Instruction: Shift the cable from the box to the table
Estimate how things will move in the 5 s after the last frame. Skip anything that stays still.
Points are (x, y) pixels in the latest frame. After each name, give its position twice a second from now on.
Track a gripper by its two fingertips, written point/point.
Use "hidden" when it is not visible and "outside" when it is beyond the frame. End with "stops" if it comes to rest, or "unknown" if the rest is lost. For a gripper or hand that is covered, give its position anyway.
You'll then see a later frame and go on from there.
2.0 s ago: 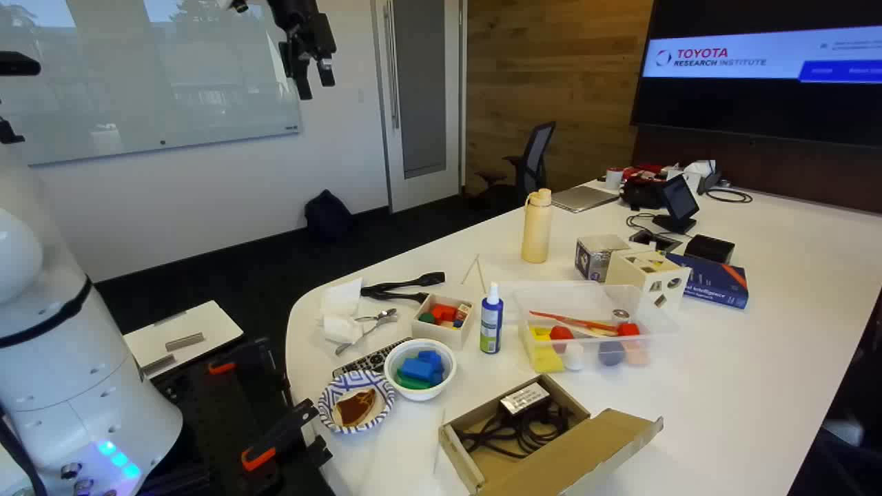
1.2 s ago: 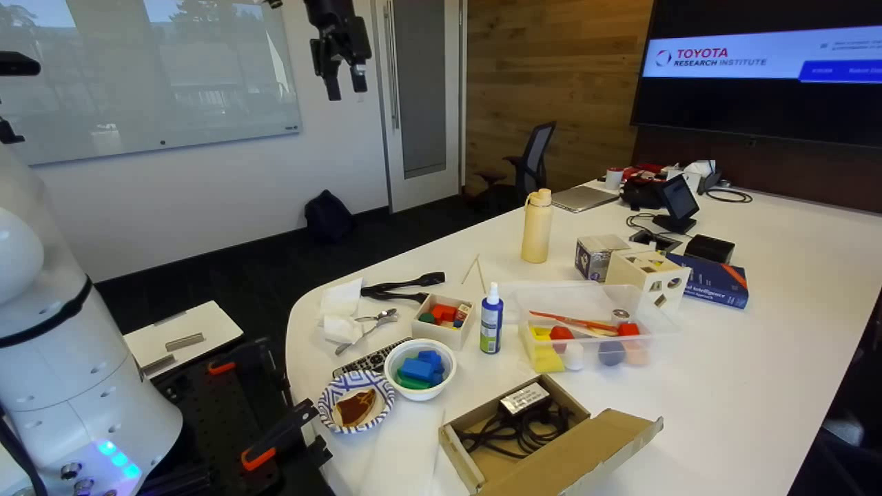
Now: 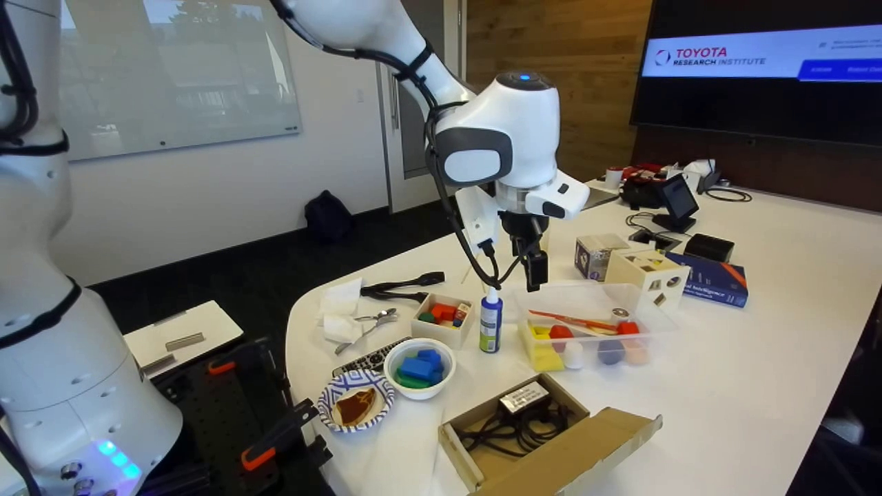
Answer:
gripper: (534, 289)/(518, 257) (538, 301)/(526, 268) (560, 359)/(561, 323) (554, 399)/(567, 366) (537, 424)/(558, 395) (527, 435)/(554, 410) (524, 436)/(554, 413) (520, 443)/(553, 422) (516, 446)/(550, 427) (525, 446)/(549, 431) (551, 435)/(555, 432)

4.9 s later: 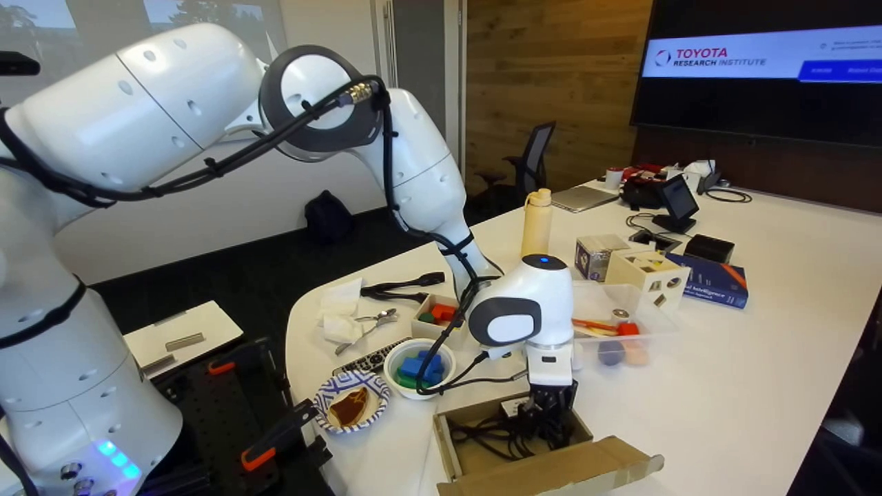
black power cable with adapter: (513, 428) (514, 425) (521, 411) (525, 385) (541, 315) (561, 263) (620, 233) (657, 234) (712, 260) (721, 334) (719, 440)
open cardboard box: (543, 452) (544, 449) (542, 446) (542, 446) (549, 421) (542, 408) stops
gripper: (548, 436)/(554, 432) (558, 423)/(558, 423) (553, 385)/(553, 385) (556, 324)/(556, 324) (553, 250)/(553, 250) (583, 163)/(583, 163) (655, 87)/(655, 87) (712, 79)/(712, 79) (763, 139)/(763, 139) (787, 216)/(787, 216) (759, 306)/(765, 279)

